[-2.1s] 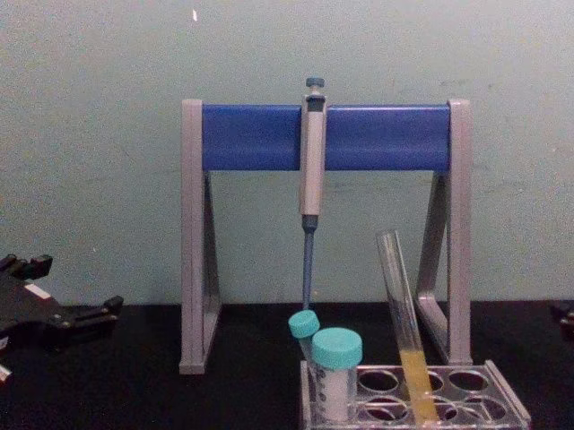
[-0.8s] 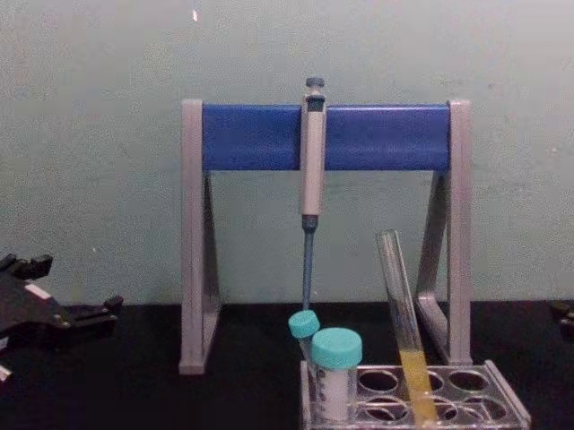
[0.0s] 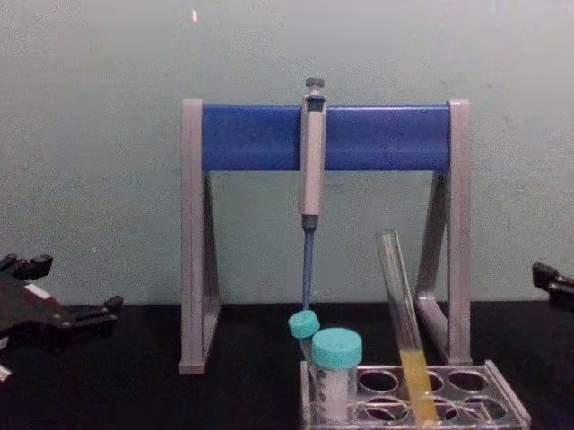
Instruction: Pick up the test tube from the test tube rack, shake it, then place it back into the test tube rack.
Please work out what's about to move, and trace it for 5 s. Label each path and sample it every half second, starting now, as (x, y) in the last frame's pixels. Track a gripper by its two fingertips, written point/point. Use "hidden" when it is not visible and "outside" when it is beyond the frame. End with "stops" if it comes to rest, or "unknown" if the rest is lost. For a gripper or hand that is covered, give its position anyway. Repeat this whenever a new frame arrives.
glass test tube with yellow liquid: (409, 334) (409, 334) (409, 334) (409, 334) (409, 334) (409, 334) (411, 334) (413, 333) (415, 332) (416, 329) (420, 304)
robot's right gripper: (541, 272)/outside (482, 270)/(540, 222) (424, 284)/(476, 240) (390, 292)/(439, 253) (372, 297)/(420, 261) (370, 300)/(417, 266) (370, 301)/(417, 266) (377, 293)/(409, 270) (390, 285)/(401, 277) (390, 285)/(402, 277) (394, 262)/(405, 254)

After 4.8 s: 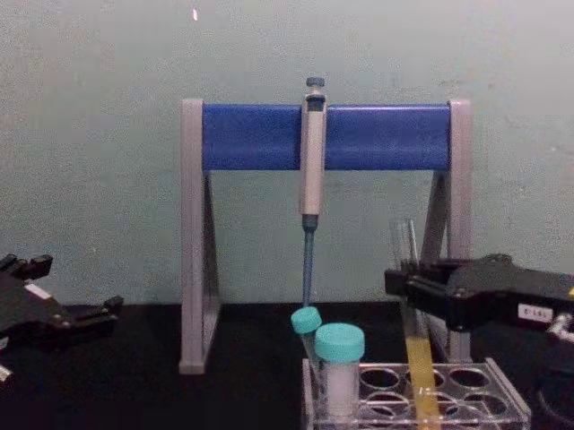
glass test tube with yellow liquid: (416, 325) (425, 273) (436, 234) (426, 213) (454, 231) (514, 237) (484, 196) (427, 210) (484, 223) (515, 221) (455, 201)
robot's right gripper: (391, 278)/(402, 270) (402, 229)/(414, 221) (433, 166)/(445, 160) (414, 159)/(427, 153) (402, 174)/(412, 166) (490, 187)/(501, 177) (472, 146)/(487, 139) (416, 148)/(427, 144) (476, 185)/(484, 177) (502, 162)/(514, 155) (444, 145)/(457, 141)

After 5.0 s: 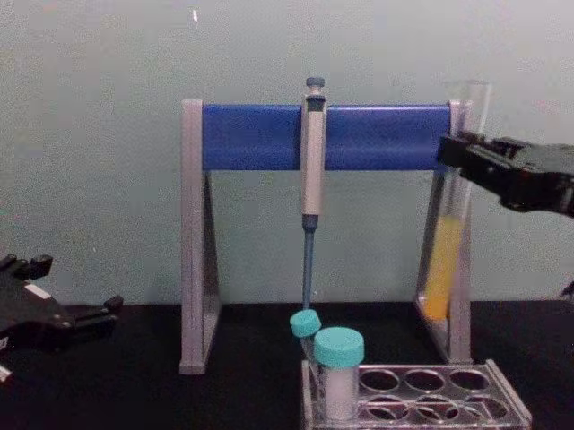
glass test tube with yellow liquid: (455, 201) (443, 231) (522, 240) (485, 209) (462, 219) (471, 231) (491, 237) (463, 237) (449, 249) (436, 268) (428, 286)
robot's right gripper: (444, 145)/(457, 141) (429, 166)/(438, 162) (501, 182)/(510, 174) (466, 157)/(479, 149) (411, 153)/(422, 147) (462, 181)/(470, 174) (478, 176)/(489, 169) (446, 179)/(456, 172) (434, 192)/(444, 185) (420, 211)/(430, 204) (410, 231)/(420, 223)

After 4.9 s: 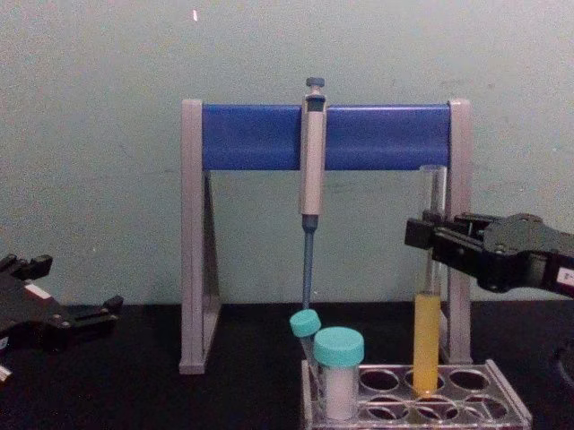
glass test tube with yellow liquid: (429, 281) (424, 304) (419, 315) (418, 327) (417, 334) (418, 334) (409, 334) stops
robot's right gripper: (412, 227)/(422, 219) (405, 249)/(415, 241) (400, 264)/(410, 256) (397, 278)/(407, 270) (395, 288)/(405, 280) (395, 288)/(405, 280) (387, 293)/(408, 275) (378, 301)/(418, 269) (388, 270)/(431, 238) (468, 195)/(536, 175) (494, 291)/(567, 271)

